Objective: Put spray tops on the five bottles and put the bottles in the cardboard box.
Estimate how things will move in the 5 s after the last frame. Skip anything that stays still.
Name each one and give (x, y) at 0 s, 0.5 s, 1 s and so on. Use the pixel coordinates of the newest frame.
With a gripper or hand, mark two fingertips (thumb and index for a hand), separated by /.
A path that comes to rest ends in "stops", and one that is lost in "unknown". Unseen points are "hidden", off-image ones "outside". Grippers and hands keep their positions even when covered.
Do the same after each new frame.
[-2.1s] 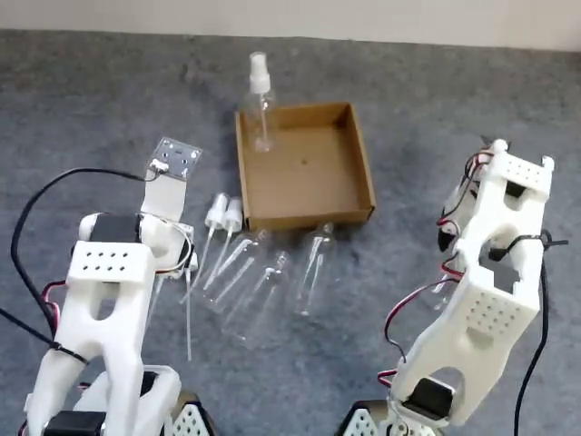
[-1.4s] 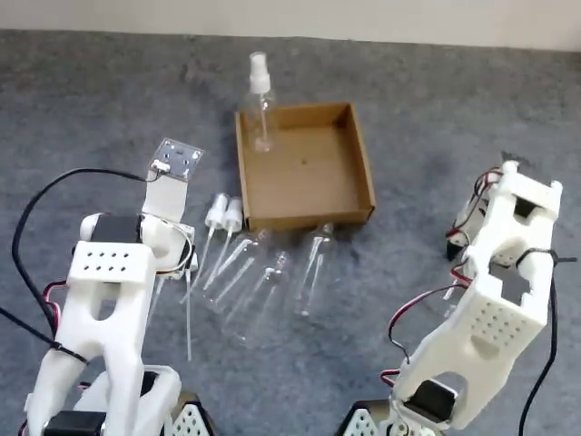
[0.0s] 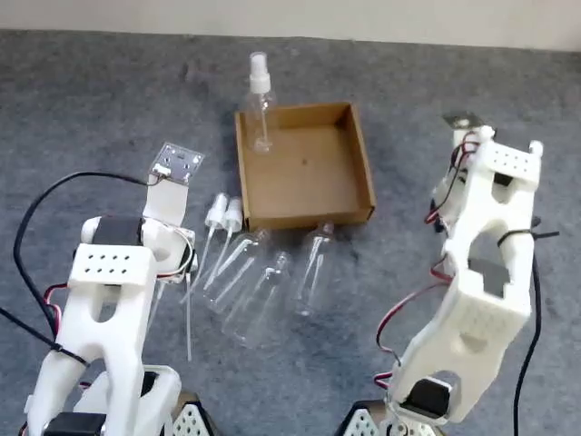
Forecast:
clear plastic bottle: hidden hidden hidden hidden hidden hidden (247, 290) (247, 290) (249, 281) (257, 261) (260, 245)
white spray top: (161, 279) (160, 275) (159, 272) (154, 258) (144, 228) (133, 198) (134, 181) (152, 184) (207, 215) (233, 214) (239, 202)
left gripper: (158, 253)/(175, 256) (157, 249)/(174, 252) (156, 245)/(173, 248) (144, 232)/(163, 233) (118, 206)/(140, 202) (91, 179)/(117, 171) (84, 165)/(113, 154) (107, 168)/(136, 157) (179, 192)/(205, 191) (202, 204)/(226, 205) (194, 211)/(220, 208)
right gripper: (442, 233)/(479, 242) (441, 226)/(478, 235) (441, 219)/(477, 228) (410, 225)/(447, 230) (335, 250)/(372, 243) (259, 275)/(296, 256) (214, 290)/(251, 263) (214, 290)/(251, 263) (214, 283)/(248, 249) (223, 269)/(252, 223) (227, 248)/(262, 206)

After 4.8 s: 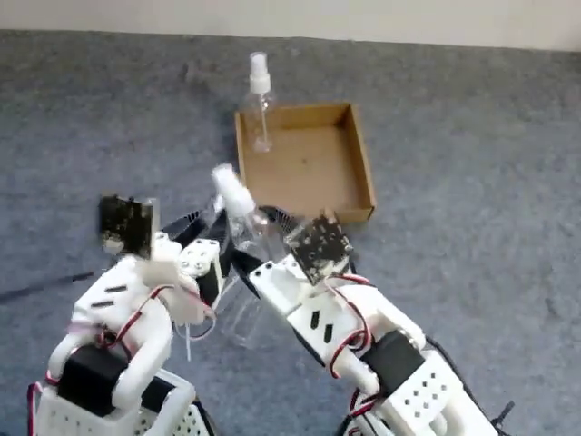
clear plastic bottle: (261, 246) (260, 243) (262, 248) (268, 254) (273, 219) (238, 181) (240, 185) (291, 151) (310, 115) (317, 115) (320, 116)
white spray top: (240, 203) (239, 200) (241, 205) (244, 213) (255, 176) (226, 135) (233, 138) (293, 105) (316, 77) (322, 83) (326, 86)
left gripper: (202, 212)/(223, 210) (183, 209)/(214, 205) (185, 173)/(212, 173) (177, 179)/(198, 181) (167, 208)/(205, 210) (172, 223)/(237, 231) (180, 224)/(246, 236) (171, 220)/(232, 227) (128, 212)/(176, 211) (118, 211)/(163, 206) (118, 211)/(163, 206)
right gripper: (229, 251)/(263, 208) (223, 243)/(260, 203) (225, 245)/(262, 210) (232, 251)/(267, 214) (241, 214)/(281, 188) (211, 176)/(255, 154) (211, 175)/(258, 159) (266, 140)/(311, 129) (291, 100)/(331, 98) (298, 101)/(336, 99) (302, 103)/(340, 101)

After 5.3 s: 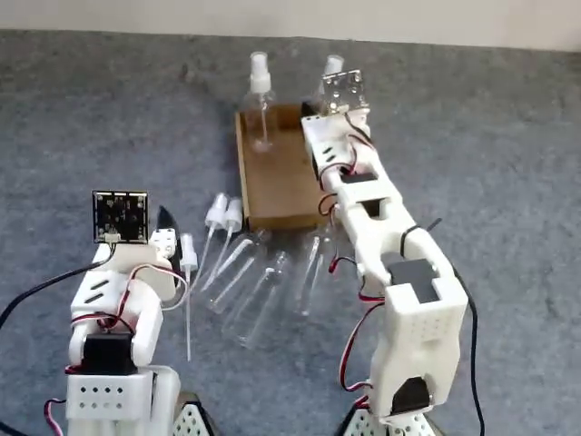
clear plastic bottle: (314, 272) (314, 272) (314, 272) (314, 272) (314, 272) (314, 272) (314, 272) (314, 272) (314, 272) (314, 272) (344, 268)
left gripper: (118, 211)/(163, 206) (118, 211)/(163, 206) (118, 211)/(163, 206) (118, 211)/(163, 206) (118, 211)/(163, 206) (118, 211)/(163, 206) (118, 211)/(163, 206) (119, 212)/(163, 208) (121, 219)/(163, 217) (124, 226)/(164, 225) (124, 230)/(164, 229)
right gripper: (304, 103)/(342, 101) (307, 102)/(346, 102) (308, 110)/(353, 106) (308, 92)/(360, 89) (309, 68)/(366, 65) (314, 71)/(377, 65) (316, 83)/(387, 77) (315, 120)/(386, 114) (302, 191)/(363, 184) (289, 261)/(340, 255) (324, 279)/(368, 272)

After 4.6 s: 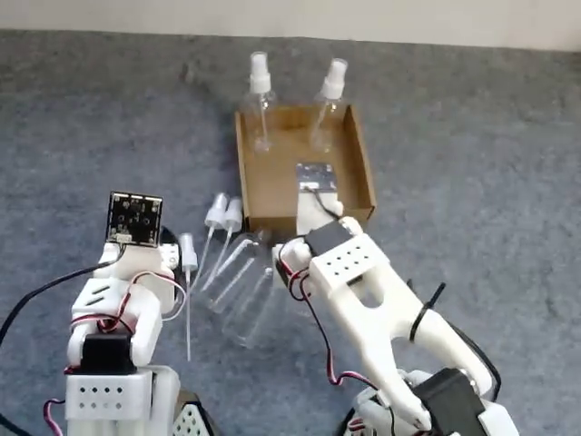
clear plastic bottle: (314, 272) (352, 267) (390, 262) (436, 270) (468, 279) (479, 282) (480, 286) (472, 282) hidden hidden hidden
white spray top: (188, 280) (188, 280) (188, 280) (188, 280) (184, 281) (165, 271) (153, 261) (160, 269) (163, 281) stops
left gripper: (124, 227)/(164, 227) (124, 231)/(164, 230) (123, 235)/(164, 233) (147, 241)/(186, 243) (173, 247)/(198, 250) (164, 236)/(182, 239) (152, 225)/(171, 228) (157, 236)/(175, 239) (159, 250)/(177, 253) stops
right gripper: (286, 275)/(336, 269) (333, 280)/(376, 272) (381, 285)/(417, 276) (429, 297)/(464, 286) (461, 307)/(494, 294) (471, 311)/(504, 297) (473, 310)/(506, 296) (459, 292)/(495, 278) (438, 275)/(476, 263) (436, 294)/(473, 283) (442, 293)/(479, 283)

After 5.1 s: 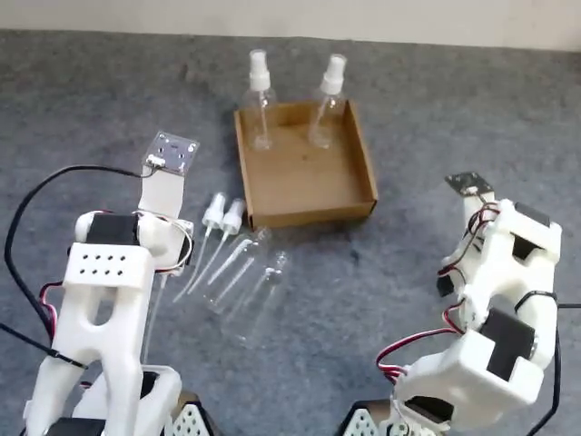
clear plastic bottle: hidden hidden hidden (262, 281) (242, 284) (249, 288) hidden hidden (408, 294) hidden hidden
white spray top: (163, 281) (153, 243) (134, 202) (123, 156) (131, 106) (143, 72) (149, 55) stops
left gripper: (159, 250)/(177, 253) (145, 203)/(167, 205) (109, 176)/(138, 175) (84, 159)/(114, 154) (82, 157)/(105, 151) (90, 168)/(112, 163) (100, 195)/(125, 193) (106, 215)/(138, 213) (112, 232)/(151, 230) (128, 261)/(163, 260) (116, 285)/(147, 284)
right gripper: (443, 292)/(480, 282) (421, 235)/(462, 226) (313, 263)/(353, 245) (233, 278)/(271, 255) (213, 281)/(251, 256) (255, 285)/(294, 262) (345, 279)/(387, 264) (374, 284)/(416, 270) (387, 291)/(428, 278) (387, 286)/(430, 282) (401, 305)/(442, 305)

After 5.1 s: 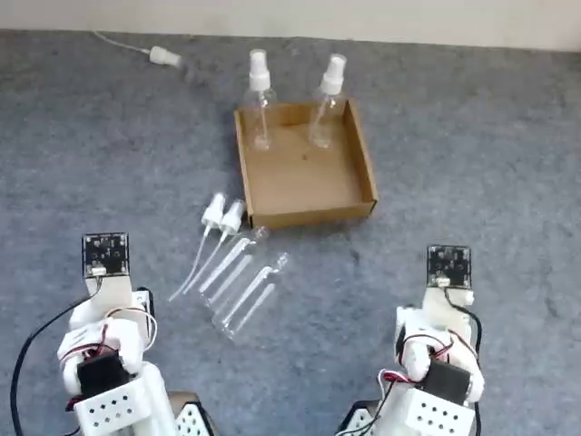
white spray top: (150, 52) (150, 52) (150, 52) (150, 52) (150, 52) (161, 132) (184, 197) (196, 213) stops
human hand: outside outside outside (44, 167)/(42, 148) (129, 101)/(126, 86) (161, 150)/(165, 138) (70, 235)/(76, 213) outside outside outside outside

